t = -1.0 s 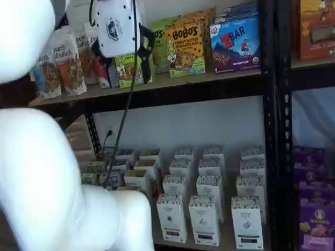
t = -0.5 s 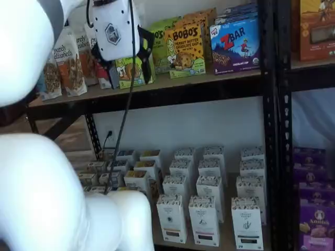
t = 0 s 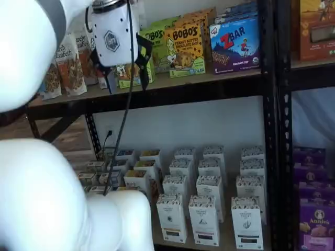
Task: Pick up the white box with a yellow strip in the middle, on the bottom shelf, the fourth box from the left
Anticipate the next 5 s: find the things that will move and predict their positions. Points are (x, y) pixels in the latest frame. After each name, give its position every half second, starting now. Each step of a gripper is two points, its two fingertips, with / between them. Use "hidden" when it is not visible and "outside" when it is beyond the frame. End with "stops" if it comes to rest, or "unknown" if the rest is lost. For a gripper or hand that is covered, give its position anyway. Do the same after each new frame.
gripper: (114, 85)/(144, 81) (113, 97)/(142, 96) (113, 112)/(141, 110) (117, 125)/(144, 124) (122, 141)/(146, 140) (124, 154)/(147, 154) (128, 165)/(150, 165) (132, 171)/(154, 171) (135, 178)/(156, 178) (138, 181)/(158, 181) (139, 184)/(160, 184)

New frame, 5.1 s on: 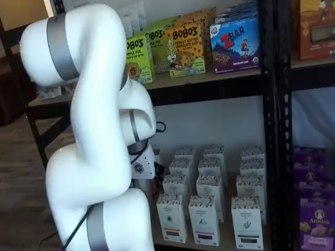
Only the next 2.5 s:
gripper: (139, 185)/(159, 184) (140, 185)/(159, 185) (144, 190)/(163, 189) (147, 190)/(166, 190) (150, 191)/(168, 191) (153, 193)/(170, 193)

